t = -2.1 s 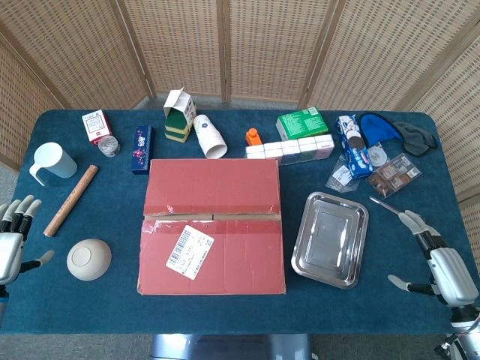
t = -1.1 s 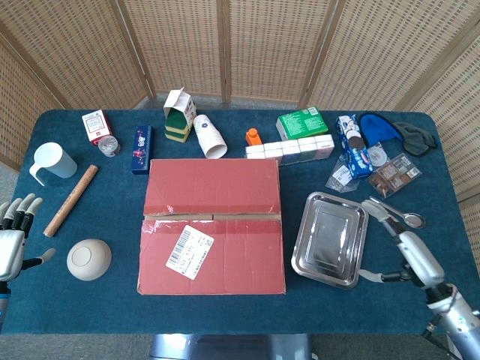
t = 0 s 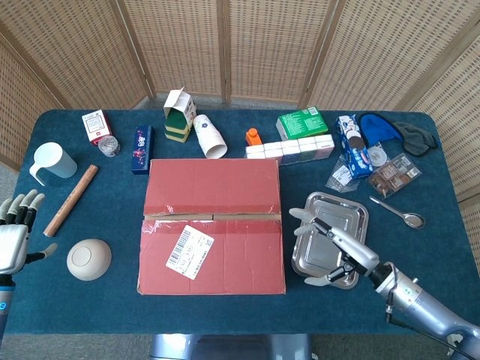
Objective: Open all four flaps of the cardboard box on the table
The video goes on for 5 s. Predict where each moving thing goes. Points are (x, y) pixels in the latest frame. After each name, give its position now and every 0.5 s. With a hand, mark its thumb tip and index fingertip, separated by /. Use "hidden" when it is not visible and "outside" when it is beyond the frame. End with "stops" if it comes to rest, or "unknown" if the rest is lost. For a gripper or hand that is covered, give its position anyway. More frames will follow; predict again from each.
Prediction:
right robot hand: (305, 281)/(289, 211) (291, 296)/(270, 225) (287, 302)/(264, 228) (286, 305)/(262, 228) (285, 311)/(257, 231) (288, 324)/(255, 240) (297, 352)/(248, 263) (307, 358)/(246, 283) (311, 358)/(245, 294) (298, 347)/(246, 280) (283, 286)/(258, 218)

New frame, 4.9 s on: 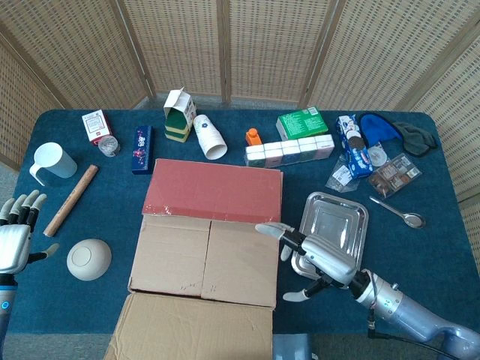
left robot hand: (59, 244)/(46, 194) (57, 243)/(43, 194) (56, 242)/(42, 193) (54, 242)/(39, 193) (51, 241)/(35, 192) (51, 241)/(36, 192) (53, 242)/(38, 193) (55, 241)/(40, 193) (58, 237)/(44, 188) (61, 230)/(49, 178) (70, 215)/(67, 161)
right robot hand: (283, 297)/(256, 227) (282, 243)/(266, 183) (276, 220)/(264, 156) (267, 187)/(264, 121) (260, 145)/(266, 78) (267, 143)/(270, 77) (265, 162)/(261, 100) (253, 184)/(242, 123) (259, 195)/(245, 135) (292, 196)/(281, 135) (339, 197)/(338, 136)

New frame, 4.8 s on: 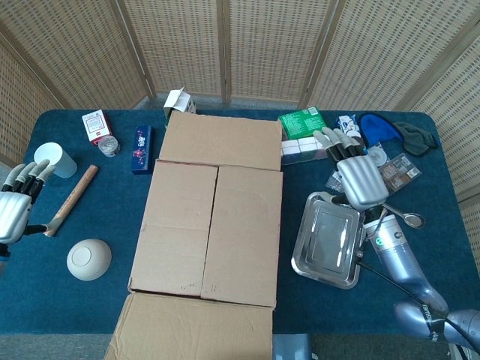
left robot hand: (61, 220)/(55, 166) (83, 206)/(86, 153) (122, 200)/(135, 156) (168, 212)/(196, 174) (195, 222)/(232, 188) (209, 228)/(252, 200) (215, 234)/(257, 209) (208, 237)/(251, 215) (213, 232)/(261, 208) (222, 221)/(275, 196) (264, 210)/(314, 180)
right robot hand: (319, 193)/(313, 132) (369, 201)/(375, 142) (403, 226)/(418, 168) (417, 243)/(437, 185) (419, 245)/(442, 186) stops

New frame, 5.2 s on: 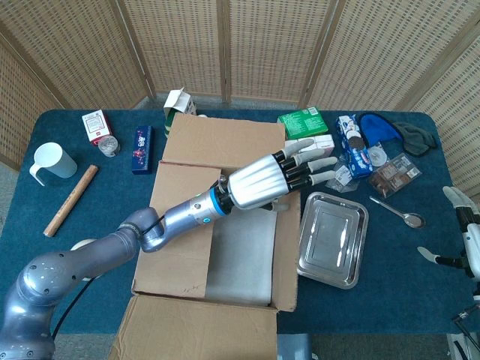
left robot hand: (289, 206)/(336, 174) (309, 210)/(355, 175) (303, 214)/(345, 182) (270, 217)/(289, 199) (244, 234)/(258, 218) (237, 246)/(248, 233) (237, 252)/(248, 239) (232, 254)/(241, 240) (229, 254)/(237, 241) (224, 254)/(230, 243) (221, 247)/(222, 239)
right robot hand: (418, 247)/(443, 187) (417, 249)/(441, 188) (415, 250)/(439, 190) (412, 250)/(434, 191) stops

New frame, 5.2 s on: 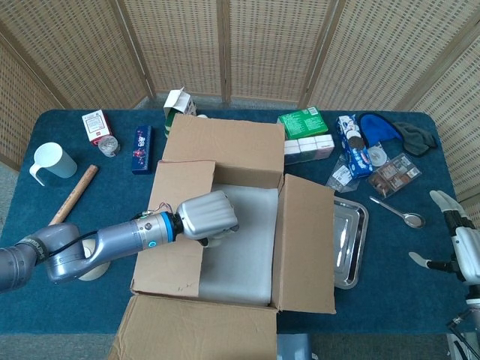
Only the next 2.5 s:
left robot hand: (220, 243)/(218, 236) (205, 233)/(198, 229) (176, 230)/(167, 227) (134, 237)/(123, 231) (110, 244)/(99, 234) (102, 245)/(92, 236)
right robot hand: (409, 253)/(431, 192) (404, 257)/(423, 195) (398, 260)/(414, 198) (392, 263)/(405, 201) stops

